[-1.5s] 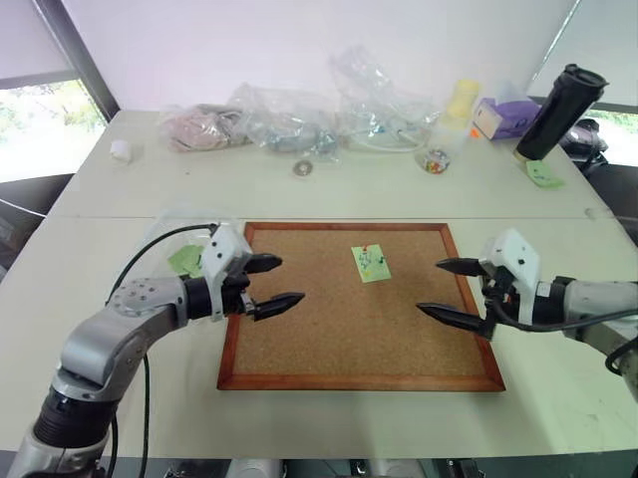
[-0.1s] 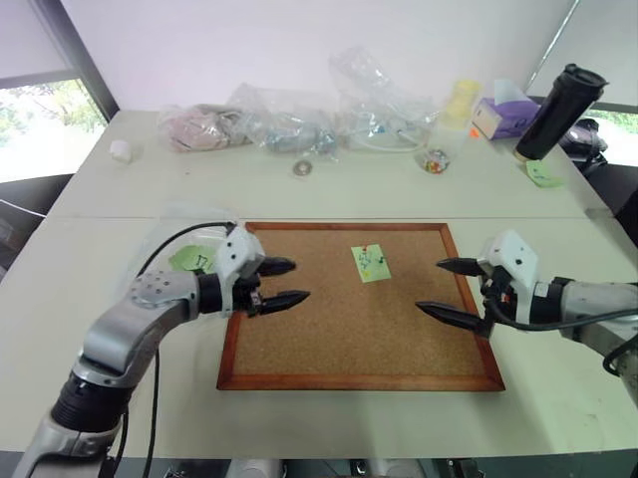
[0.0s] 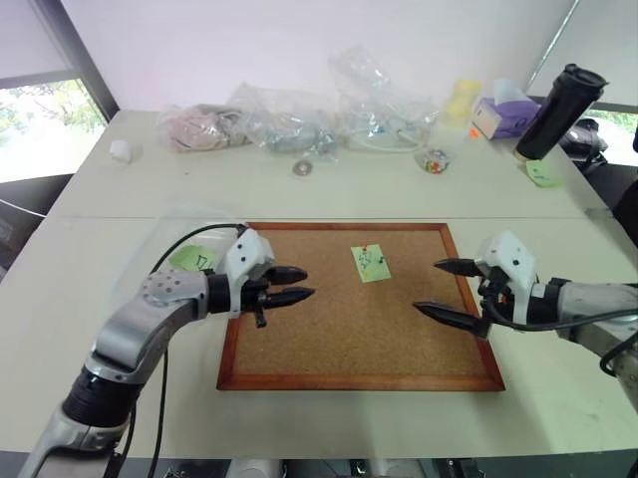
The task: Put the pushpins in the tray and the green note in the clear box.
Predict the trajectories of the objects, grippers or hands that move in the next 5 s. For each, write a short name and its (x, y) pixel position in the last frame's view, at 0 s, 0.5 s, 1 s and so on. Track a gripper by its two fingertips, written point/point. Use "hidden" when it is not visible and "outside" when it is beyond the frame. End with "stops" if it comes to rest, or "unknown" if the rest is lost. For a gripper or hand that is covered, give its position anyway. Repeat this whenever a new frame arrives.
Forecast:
left gripper: (308, 275)/(316, 291) (311, 284)/(316, 294) (313, 293)/(315, 297) stops
right gripper: (433, 264)/(412, 304) (409, 248)/(385, 282) (385, 232)/(359, 259) (376, 243)/(356, 257) (366, 245)/(363, 247) (391, 231)/(388, 234) (489, 228)/(486, 231) (519, 273)/(511, 277) (509, 271)/(484, 282) (453, 260)/(426, 275) (398, 249)/(369, 268)

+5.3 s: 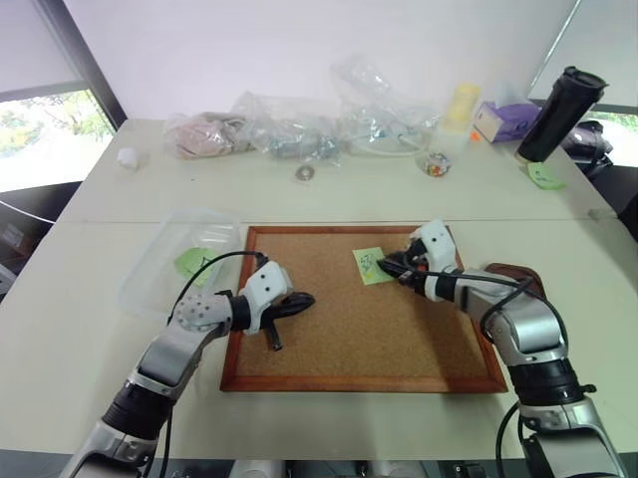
left gripper: (314, 298)/(315, 301) (314, 299)/(315, 302) (314, 299)/(315, 302) (314, 299)/(316, 302) (313, 299)/(315, 302) (314, 299)/(316, 302) (316, 299)/(317, 302) (317, 299)/(318, 302) (317, 299)/(318, 302) (317, 294)/(322, 302) (328, 259)/(347, 286)
right gripper: (382, 259)/(376, 262) (398, 233)/(395, 236) (503, 260)/(500, 262) (524, 268)/(503, 274) (493, 254)/(459, 267) (420, 251)/(391, 271) (378, 262)/(360, 279) (373, 265)/(365, 274) (377, 263)/(375, 267) (382, 259)/(379, 263) (374, 255)/(371, 259)

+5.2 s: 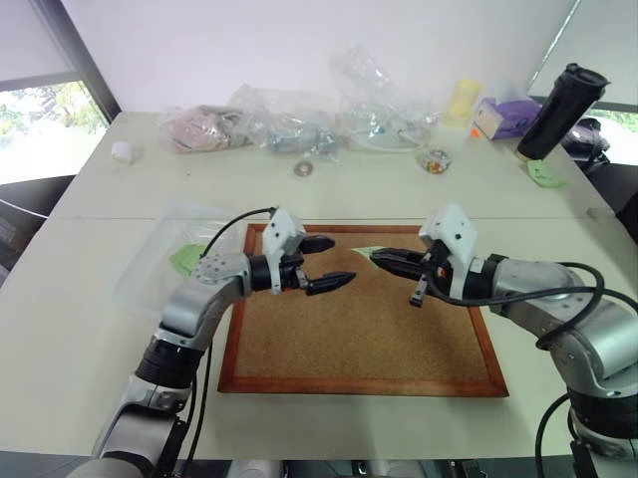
green paper note: (371, 257) (363, 253) (359, 256) (359, 270) (353, 271) (345, 265) (343, 266) (342, 262) (331, 240) (260, 215) (183, 232)
left gripper: (336, 242)/(357, 275) (349, 214)/(363, 260) (357, 239)/(359, 258) (354, 262)/(351, 268) (346, 263)/(343, 270) (337, 260)/(335, 266) (335, 261)/(334, 267) (334, 257)/(334, 263) (324, 235)/(326, 241) (254, 209)/(260, 214) (176, 209)/(188, 222)
right gripper: (372, 253)/(369, 257) (364, 249)/(361, 253) (362, 249)/(360, 254) (371, 235)/(369, 239) (424, 239)/(422, 242) (517, 270)/(514, 273) (542, 269)/(494, 277) (516, 278)/(480, 283) (476, 253)/(444, 268) (404, 242)/(381, 272) (394, 243)/(373, 274)

